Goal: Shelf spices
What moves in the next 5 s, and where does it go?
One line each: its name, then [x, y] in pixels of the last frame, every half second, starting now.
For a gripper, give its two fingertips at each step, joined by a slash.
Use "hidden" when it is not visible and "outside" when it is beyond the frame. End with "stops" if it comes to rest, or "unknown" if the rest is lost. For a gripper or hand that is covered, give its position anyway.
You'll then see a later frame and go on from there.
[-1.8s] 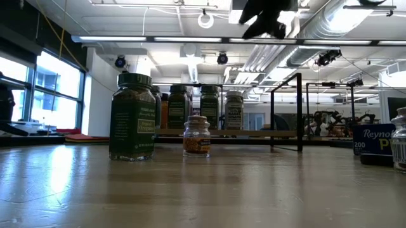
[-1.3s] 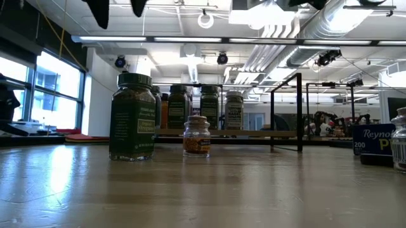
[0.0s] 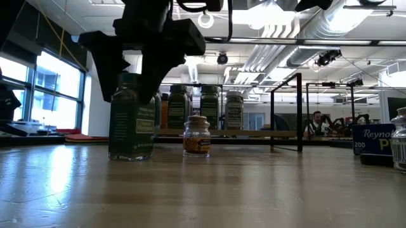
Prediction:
tall green spice bottle: [131, 117] [175, 80] [218, 54] [248, 73] [238, 102] [234, 107] [236, 108] [240, 107] stops
robot's left gripper: [106, 101]/[140, 104] [119, 90]/[136, 88] [205, 45]/[219, 34] [232, 71]/[237, 67] [229, 94]/[232, 93] [229, 93]/[231, 94] [233, 91]/[237, 92] [233, 91]/[238, 91] [227, 60]/[236, 56] outside outside
robot's right gripper: outside/[296, 10] outside/[298, 10] outside/[318, 6] outside/[319, 9] [321, 1]/[320, 13] [320, 1]/[320, 13] [320, 1]/[320, 13] [320, 1]/[320, 13] outside/[322, 10] outside outside/[387, 18]

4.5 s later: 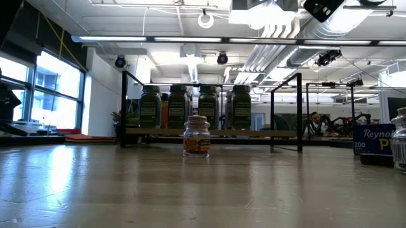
small jar of dark spice: [404, 139] [404, 139] [404, 139] [404, 139] [404, 139] [404, 139] [404, 139] [404, 139] [404, 139] [393, 137] [389, 139]
robot's right gripper: outside outside/[387, 18] outside/[398, 75] outside outside/[398, 76] outside/[398, 71] outside/[362, 65] outside/[379, 95] outside/[384, 129] outside/[394, 150] outside/[396, 149]

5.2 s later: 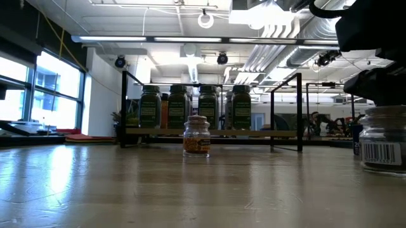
small jar of dark spice: [388, 141] [384, 139] [377, 136] [323, 100] [255, 60] [255, 87] [257, 106] [258, 114] [260, 118] stops
robot's right gripper: outside/[395, 150] [401, 160]/[354, 160] [384, 157]/[361, 159] [279, 70]/[274, 77] [254, 65]/[252, 67] [253, 93]/[250, 93] [254, 111]/[251, 111] [257, 121]/[253, 120] [259, 121]/[256, 121] [254, 115]/[251, 115] [246, 87]/[246, 90]

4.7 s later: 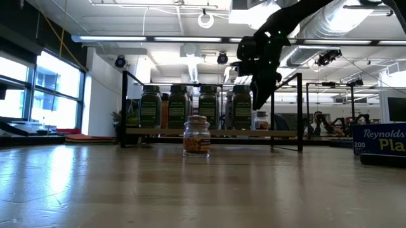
small jar of orange spice: hidden hidden hidden hidden hidden hidden hidden [276, 49] [265, 96] [263, 115] [264, 117]
robot's right gripper: [257, 109]/[253, 110] [240, 63]/[240, 66] outside/[270, 3] outside outside outside outside [277, 46]/[276, 52] [264, 96]/[264, 98] [261, 115]/[262, 115] [263, 116]/[264, 116]

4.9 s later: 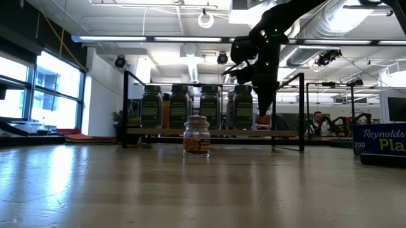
small jar with orange label: [197, 137] [197, 137] [197, 137] [197, 137] [197, 137] [197, 137] [201, 124] [230, 97] [272, 87] [271, 111] [269, 118]
robot's right gripper: [262, 116]/[263, 116] [264, 116]/[265, 116] [265, 109]/[265, 109] [244, 57]/[249, 63] [200, 33]/[203, 50] [191, 114]/[193, 118] [193, 147]/[194, 146] [252, 60]/[248, 65] [268, 96]/[266, 98] [270, 115]/[269, 116] [268, 115]/[268, 114]

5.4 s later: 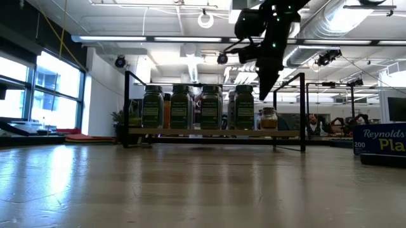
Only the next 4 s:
robot's left gripper: outside outside outside outside outside outside [19, 136]/outside [50, 45]/[30, 28] outside
robot's right gripper: [261, 101]/[262, 100] [242, 35]/[248, 41] outside/[244, 5] outside outside/[242, 1] outside outside outside outside/[66, 23]

